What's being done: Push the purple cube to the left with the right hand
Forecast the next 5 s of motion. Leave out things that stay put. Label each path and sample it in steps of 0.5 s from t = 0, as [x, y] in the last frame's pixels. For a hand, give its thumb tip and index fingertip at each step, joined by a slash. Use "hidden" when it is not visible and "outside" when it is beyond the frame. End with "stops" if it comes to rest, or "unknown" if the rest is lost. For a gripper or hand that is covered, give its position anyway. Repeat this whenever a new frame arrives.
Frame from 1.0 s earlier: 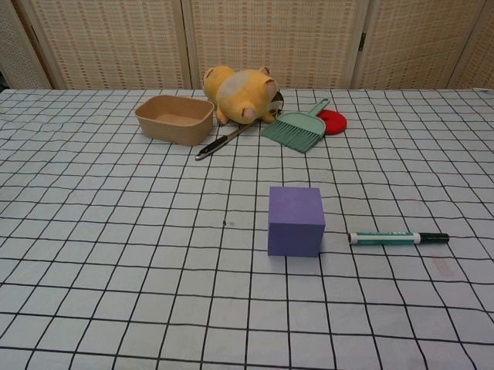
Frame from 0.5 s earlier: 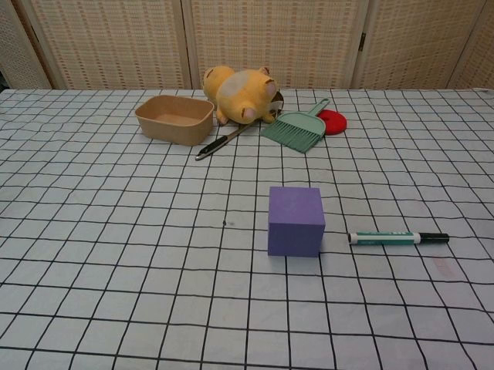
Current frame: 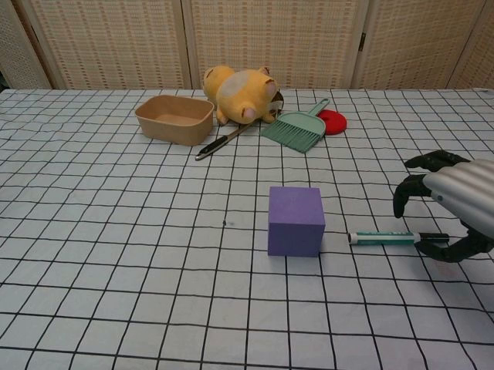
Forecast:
purple cube: [296, 221] [296, 221] [296, 221] [296, 221] [296, 221] [292, 221] [241, 216] [178, 208] [144, 203] stops
green and white marker: [398, 238] [398, 238] [400, 243] [402, 246] [406, 224] [374, 225] [318, 220] [251, 212] [232, 208] [314, 194] [373, 215]
right robot hand: [417, 244]/[398, 216] [399, 248]/[387, 226] [389, 253]/[383, 235] [387, 255]/[385, 238] [391, 232]/[390, 215] [358, 232]/[357, 216] [302, 228]/[301, 212] [236, 221]/[235, 205] [217, 217]/[217, 202] [299, 203]/[298, 187] [370, 228]/[345, 183]

